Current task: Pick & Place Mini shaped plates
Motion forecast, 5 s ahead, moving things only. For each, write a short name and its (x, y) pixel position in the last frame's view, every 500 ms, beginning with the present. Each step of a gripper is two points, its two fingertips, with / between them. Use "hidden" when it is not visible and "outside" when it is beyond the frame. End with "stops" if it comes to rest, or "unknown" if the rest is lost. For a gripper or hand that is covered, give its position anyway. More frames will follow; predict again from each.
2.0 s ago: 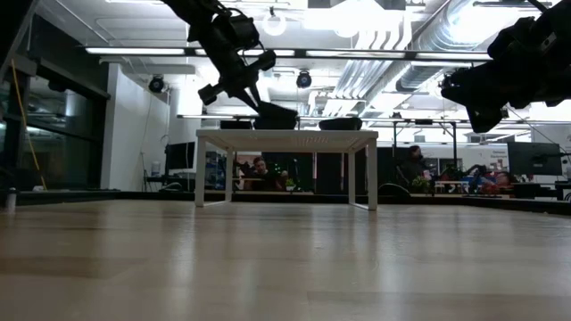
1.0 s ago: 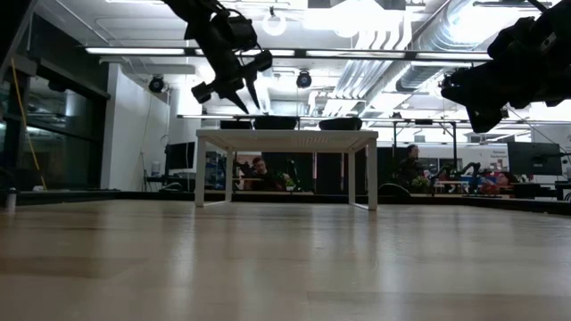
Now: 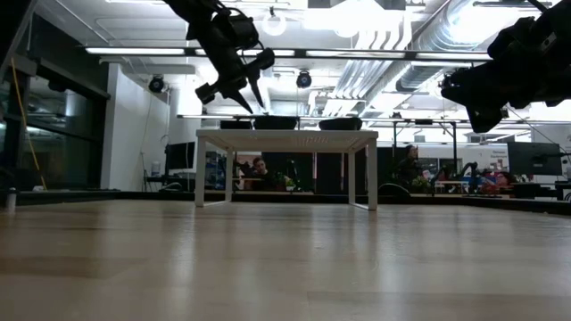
robot's left gripper: (251, 111)/(260, 105) (247, 105)/(254, 99) (238, 90)/(242, 87) (228, 64)/(231, 62) (224, 23)/(227, 23) (227, 7)/(230, 6) outside outside outside (147, 33)/(147, 33) (142, 60)/(140, 61)

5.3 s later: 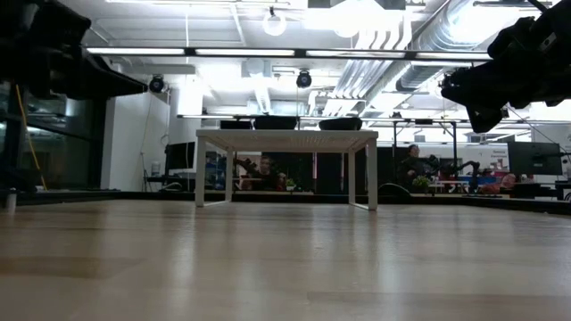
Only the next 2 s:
robot's left gripper: (144, 82)/(140, 84) (140, 79)/(133, 80) (126, 66)/(113, 67) (123, 64)/(109, 65) (123, 62)/(110, 63)

